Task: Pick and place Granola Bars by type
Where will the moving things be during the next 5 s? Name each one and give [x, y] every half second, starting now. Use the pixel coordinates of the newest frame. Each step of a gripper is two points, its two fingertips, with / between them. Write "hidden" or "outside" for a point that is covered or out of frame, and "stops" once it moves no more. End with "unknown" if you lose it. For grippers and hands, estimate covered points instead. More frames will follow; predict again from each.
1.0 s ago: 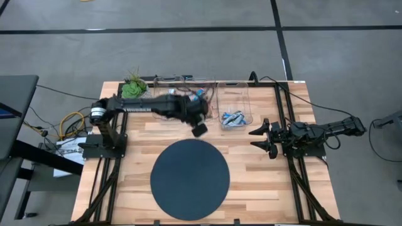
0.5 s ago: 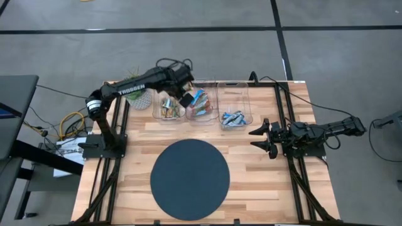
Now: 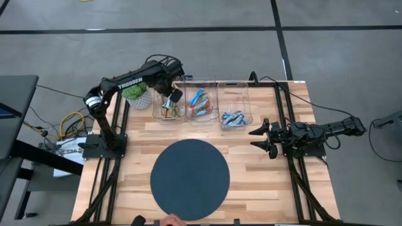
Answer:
robot's left gripper: [165, 92]/[167, 93] [166, 103]/[168, 103] [169, 105]/[171, 106] [166, 99]/[173, 103] [172, 96]/[178, 102] [179, 119]/[181, 127] [172, 131]/[171, 140] [165, 135]/[163, 144] [159, 131]/[158, 141] stops

